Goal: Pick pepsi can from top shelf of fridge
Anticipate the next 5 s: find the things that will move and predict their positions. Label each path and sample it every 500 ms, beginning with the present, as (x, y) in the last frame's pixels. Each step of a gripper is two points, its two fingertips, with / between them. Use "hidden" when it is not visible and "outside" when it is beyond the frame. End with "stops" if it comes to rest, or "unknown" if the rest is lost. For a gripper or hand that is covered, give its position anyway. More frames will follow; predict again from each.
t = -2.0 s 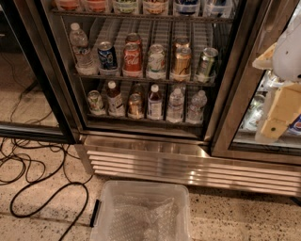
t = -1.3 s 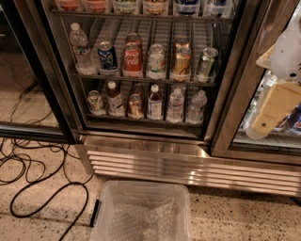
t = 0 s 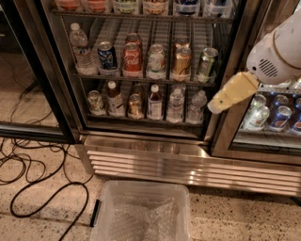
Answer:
yellow two-finger gripper: (217, 100)/(213, 108) (205, 89)/(200, 95) (195, 82)/(191, 88) (183, 68)/(179, 74) (173, 41)/(169, 46) (173, 38)/(169, 42) (173, 34)/(169, 38) (174, 25)/(167, 28) (182, 18)/(172, 19) (188, 12)/(175, 12) (190, 8)/(175, 7)

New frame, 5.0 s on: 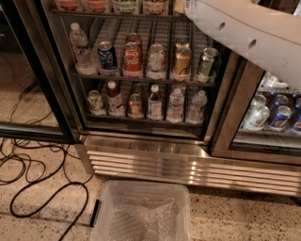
yellow two-finger gripper: (190, 8)/(175, 7) (189, 7)/(170, 5) (189, 7)/(166, 4) (190, 5)/(164, 2) (193, 6)/(163, 2) (195, 6)/(162, 3) (198, 6)/(162, 2) (199, 2)/(164, 0) outside outside outside

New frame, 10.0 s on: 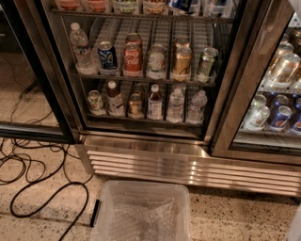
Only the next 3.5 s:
blue pepsi can: (181, 3) (181, 7) (182, 13) (176, 38) (172, 50) (166, 60) (150, 81) (140, 90)
yellow two-finger gripper: outside outside (166, 3)/(197, 15) (160, 28)/(190, 41) (157, 40)/(186, 54) (150, 50)/(180, 64) (134, 70)/(163, 85) (124, 80)/(153, 94)

